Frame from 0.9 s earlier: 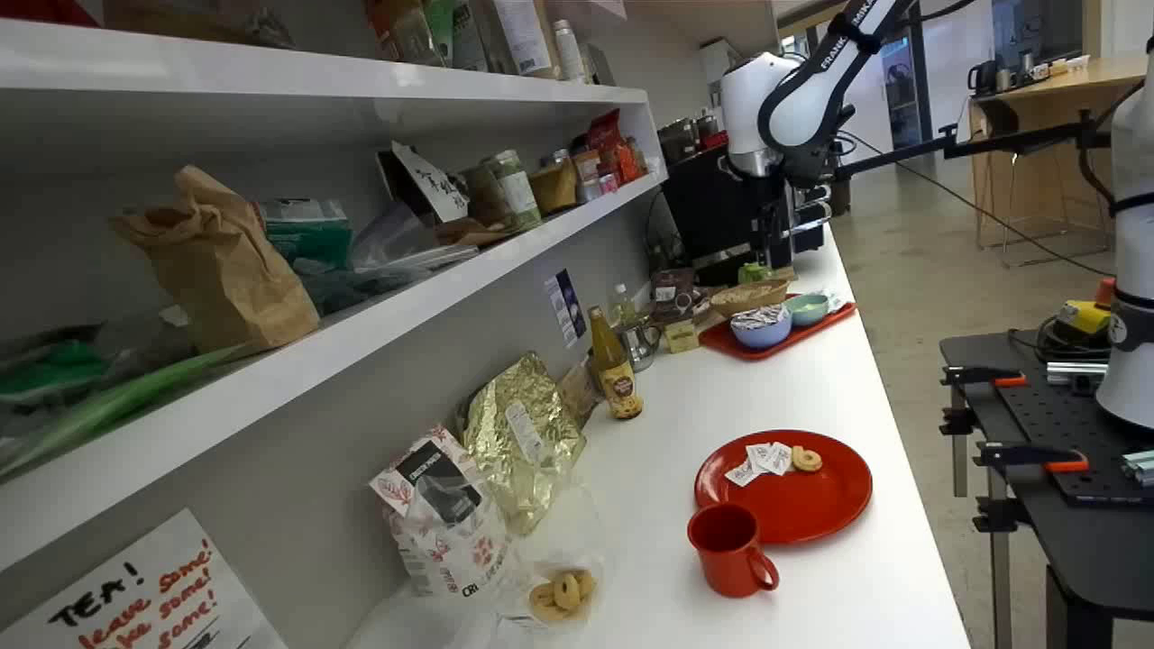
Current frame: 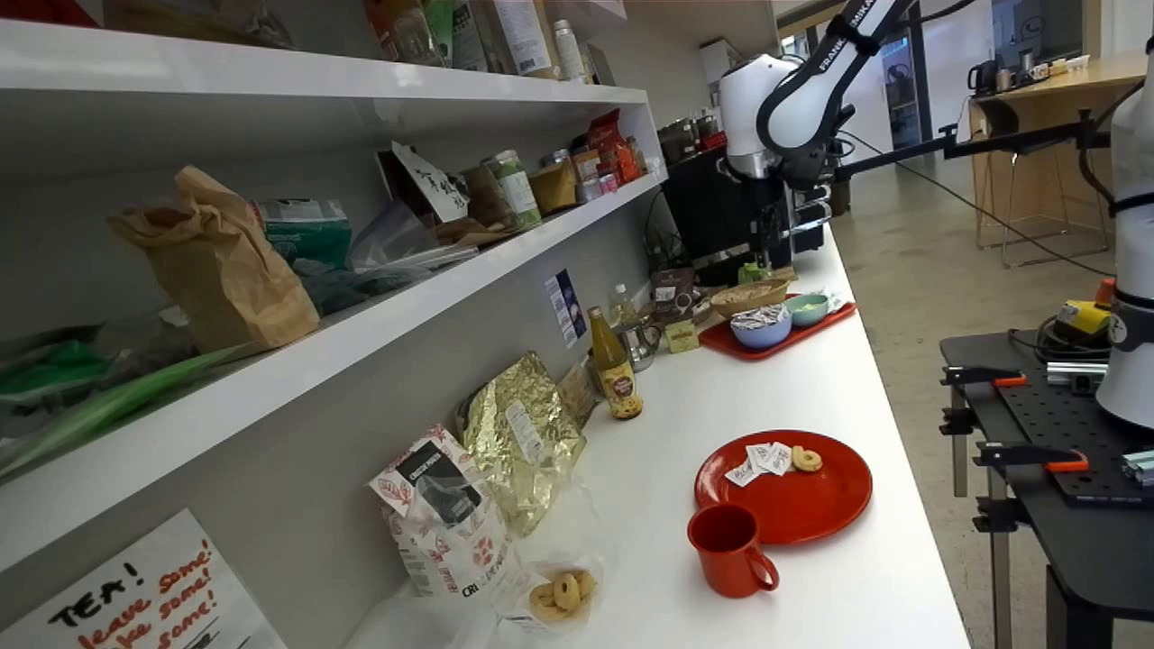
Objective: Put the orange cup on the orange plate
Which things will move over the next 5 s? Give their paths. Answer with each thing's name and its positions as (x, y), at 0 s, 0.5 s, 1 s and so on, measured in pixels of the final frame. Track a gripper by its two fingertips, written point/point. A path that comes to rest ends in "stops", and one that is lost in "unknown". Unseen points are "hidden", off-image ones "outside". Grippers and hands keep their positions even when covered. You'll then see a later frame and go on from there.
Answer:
orange-red cup: (732, 550) (732, 550) (732, 550) (732, 550) (732, 550) (732, 550) (732, 550) (732, 550) (715, 523) (705, 506) (701, 497)
orange-red plate: (783, 487) (783, 487) (783, 487) (783, 487) (783, 487) (783, 487) (783, 487) (783, 487) (789, 481) (795, 473) (798, 469)
white paper packets: (759, 462) (759, 462) (759, 462) (759, 462) (759, 462) (759, 462) (759, 462) (759, 462) (766, 455) (775, 449) (779, 446)
gripper: (773, 245)/(763, 267) (733, 282)/(724, 303) (690, 333)/(686, 354) (665, 373)/(669, 398) (675, 437)/(692, 470) (683, 464)/(708, 502) (681, 465)/(702, 503) (695, 479)/(713, 514) (704, 488)/(714, 507) (699, 485)/(700, 487) (699, 477)/(700, 480)

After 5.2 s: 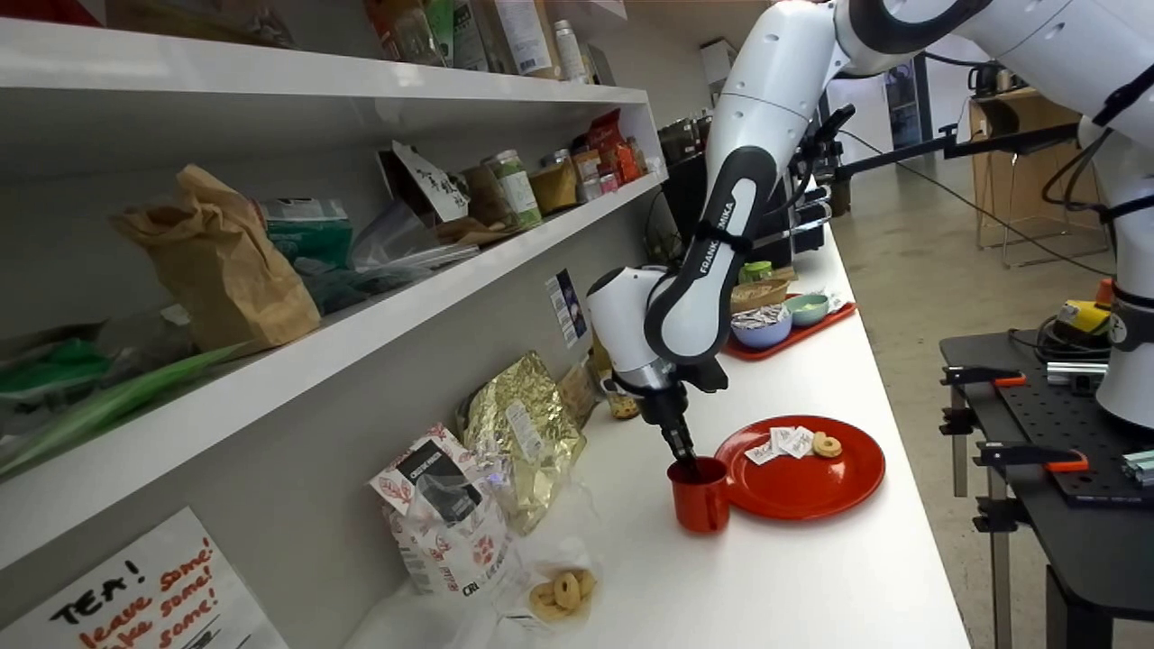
orange-red cup: (700, 494) (704, 465) (708, 436) (717, 410) (784, 427) (790, 434) (791, 443) (798, 453) (806, 460) stops
gripper: (696, 474)/(697, 476) (678, 452)/(678, 455) (679, 424)/(680, 427) (713, 393)/(714, 395) (777, 408)/(778, 410) (783, 414)/(784, 417) (781, 423)/(782, 426) (784, 432)/(786, 435) (791, 439)/(793, 442) stops

